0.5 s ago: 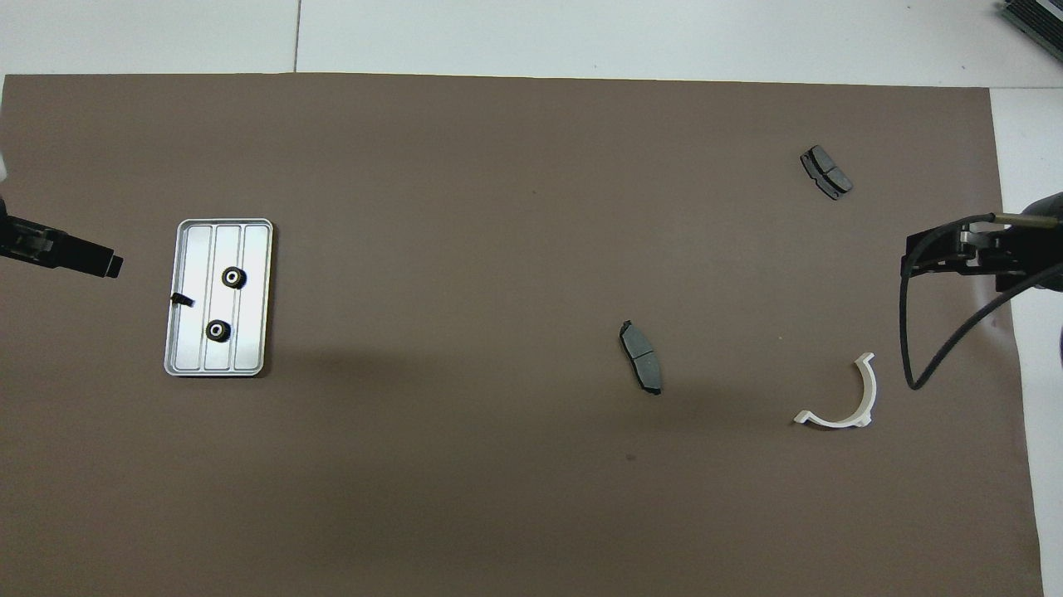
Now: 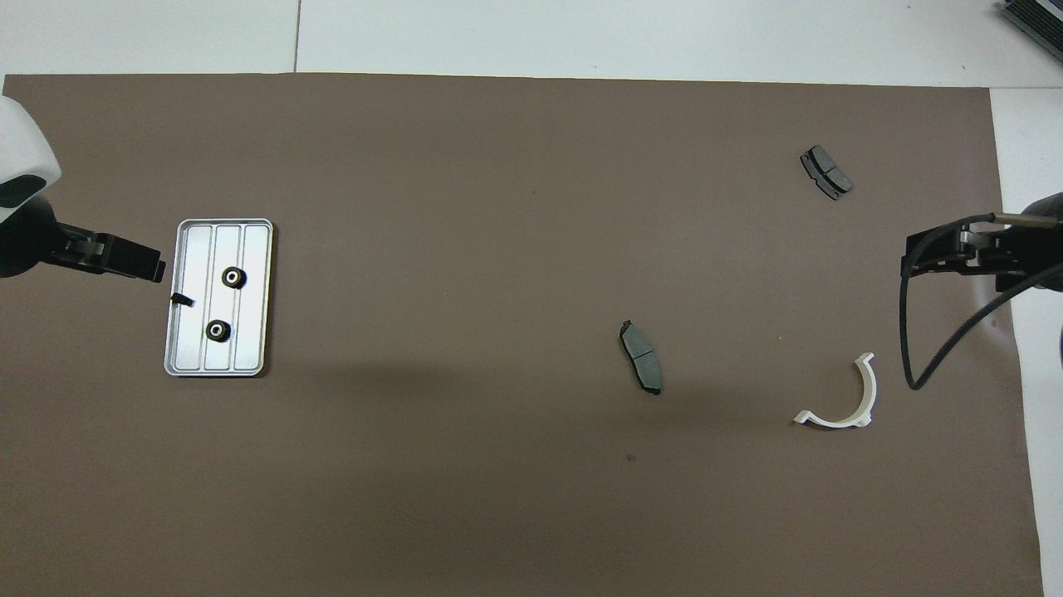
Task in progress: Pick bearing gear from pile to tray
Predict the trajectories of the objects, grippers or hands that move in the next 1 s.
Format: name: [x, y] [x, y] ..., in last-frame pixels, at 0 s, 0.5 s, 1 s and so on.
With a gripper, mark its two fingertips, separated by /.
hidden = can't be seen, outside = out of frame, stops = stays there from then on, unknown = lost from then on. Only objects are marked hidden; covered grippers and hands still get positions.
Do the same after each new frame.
robot's left gripper: [145, 268]/[58, 255] [133, 269]/[46, 258] [122, 268]/[34, 261]

